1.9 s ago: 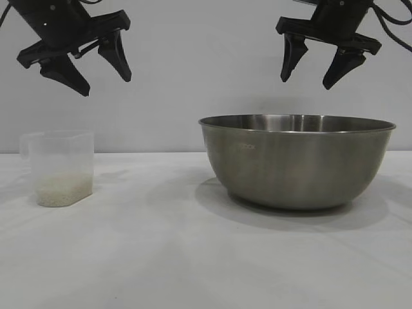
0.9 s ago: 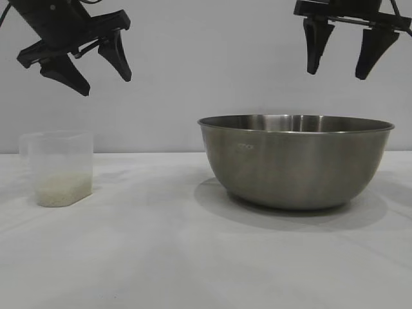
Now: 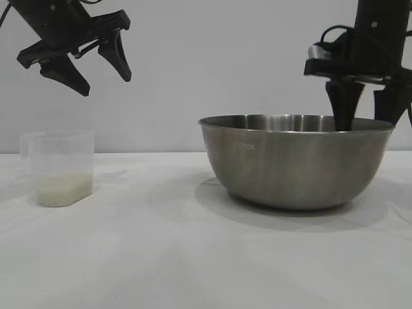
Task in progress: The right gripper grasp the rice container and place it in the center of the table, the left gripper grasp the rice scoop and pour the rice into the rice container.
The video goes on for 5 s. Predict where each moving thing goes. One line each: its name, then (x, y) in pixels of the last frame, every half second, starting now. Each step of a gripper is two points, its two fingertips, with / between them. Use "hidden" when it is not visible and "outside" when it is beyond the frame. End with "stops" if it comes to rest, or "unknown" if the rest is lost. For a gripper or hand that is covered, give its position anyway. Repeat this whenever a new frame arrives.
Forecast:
steel bowl: (296, 158) (273, 158) (247, 160) (221, 163) (207, 164) stops
left gripper: (86, 94)/(128, 80) (86, 94)/(128, 80) (86, 94)/(128, 80) (86, 94)/(128, 80) (86, 94)/(128, 80) (86, 93)/(127, 79) (86, 93)/(127, 79) (86, 93)/(127, 79) (86, 93)/(127, 80) (79, 68)/(118, 61) (0, 18)/(42, 13)
right gripper: (344, 136)/(382, 139) (349, 145)/(359, 147) (315, 129)/(342, 132) (281, 112)/(325, 118) (298, 65)/(348, 66) outside outside outside outside outside outside

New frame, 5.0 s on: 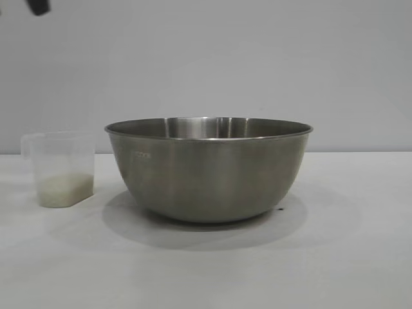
clear plastic rice scoop: (61, 167) (61, 167) (61, 167) (61, 167) (61, 167) (61, 167) (61, 167) (61, 167) (61, 167) (66, 167) (76, 166)
white rice: (64, 190) (64, 190) (64, 190) (64, 190) (64, 190) (64, 190) (64, 190) (64, 190) (64, 190) (69, 190) (78, 189)
left gripper: (0, 18)/(42, 13) outside outside outside outside outside outside outside (22, 154)/(19, 137) (40, 151)/(33, 145) (61, 151)/(51, 148)

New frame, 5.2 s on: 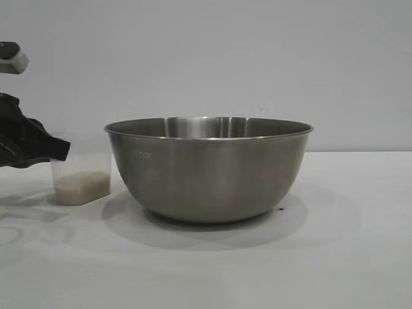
clear plastic rice scoop: (80, 166) (99, 126) (134, 61) (157, 52) (172, 59) (192, 60) (187, 62) (182, 61) (182, 58) (192, 47) (168, 34)
white rice: (82, 188) (98, 148) (133, 82) (154, 72) (167, 79) (190, 89) (190, 105) hidden hidden hidden hidden
left gripper: (68, 151)/(57, 148) (88, 104)/(78, 101) (128, 34)/(121, 30) (164, 15)/(159, 9) (183, 22)/(183, 12) (208, 22)/(210, 12) (209, 26)/(212, 15) (208, 27)/(212, 17) (208, 25)/(211, 15) (201, 14)/(201, 6) (158, 7)/(152, 5)

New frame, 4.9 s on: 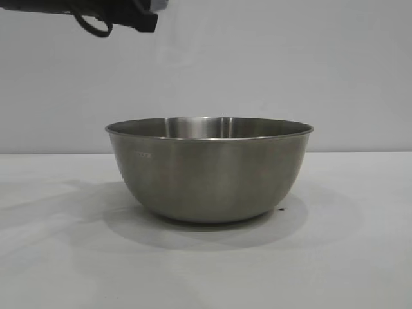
clear plastic rice scoop: (177, 32) (122, 50) (75, 98) (64, 155) (70, 164) (75, 164) stops
left gripper: (166, 3)/(161, 0) (114, 31)/(104, 31) (74, 78)/(58, 79) (67, 130)/(50, 131) (66, 140)/(48, 141) (36, 147)/(25, 159) outside outside outside outside outside

